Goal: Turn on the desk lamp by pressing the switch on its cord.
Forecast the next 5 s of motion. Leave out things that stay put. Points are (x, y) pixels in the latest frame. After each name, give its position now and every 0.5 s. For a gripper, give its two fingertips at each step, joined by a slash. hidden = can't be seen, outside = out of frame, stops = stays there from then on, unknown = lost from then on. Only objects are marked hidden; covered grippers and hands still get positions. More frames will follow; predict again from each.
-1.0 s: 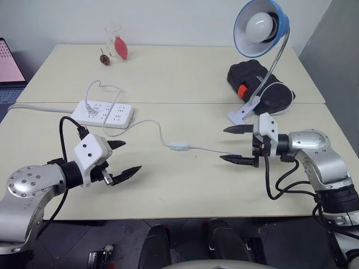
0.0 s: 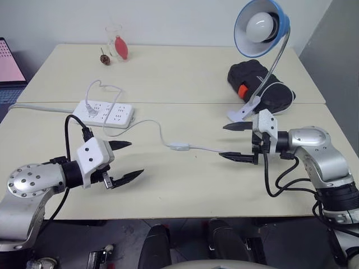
white cord switch: (179, 147) (179, 147) (180, 147) (180, 147) (181, 148) (179, 150) (179, 150) (179, 152) (179, 151) (175, 152) (175, 152)
left gripper: (132, 143)/(144, 169) (136, 149)/(146, 176) (138, 157)/(146, 185) (142, 154)/(150, 182) (154, 143)/(162, 171) (169, 137)/(176, 164) (174, 140)/(180, 162) (179, 147)/(181, 157) (179, 147)/(182, 156) (174, 143)/(177, 160) (174, 146)/(176, 163)
right gripper: (223, 128)/(219, 154) (199, 127)/(195, 151) (187, 135)/(185, 154) (185, 141)/(183, 154) (186, 144)/(185, 152) (185, 146)/(185, 153) (184, 147)/(184, 154) (184, 148)/(184, 155) (184, 147)/(184, 155) (181, 148)/(181, 155) (181, 148)/(181, 156)

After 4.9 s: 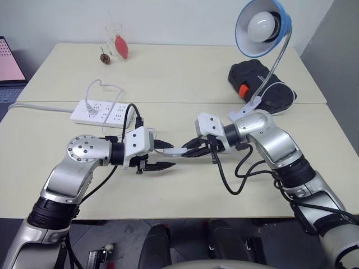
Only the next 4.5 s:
white cord switch: (175, 152) (175, 152) (177, 152) (176, 152) (176, 149) (176, 149) (177, 149) (178, 148) (177, 146) (180, 142)
left gripper: (174, 146)/(176, 164) (174, 146)/(177, 163) (176, 150)/(178, 158) (175, 144)/(177, 158) (173, 145)/(174, 161) (174, 145)/(176, 157) (176, 145)/(177, 153) (177, 144)/(178, 154) (165, 135)/(169, 152) (149, 144)/(153, 163)
right gripper: (181, 148)/(181, 156) (181, 148)/(181, 156) (182, 149)/(183, 156) (182, 147)/(182, 155) (182, 146)/(181, 153) (182, 145)/(182, 152) (183, 145)/(182, 152) (183, 145)/(183, 152) (183, 142)/(182, 149) (185, 138)/(185, 145)

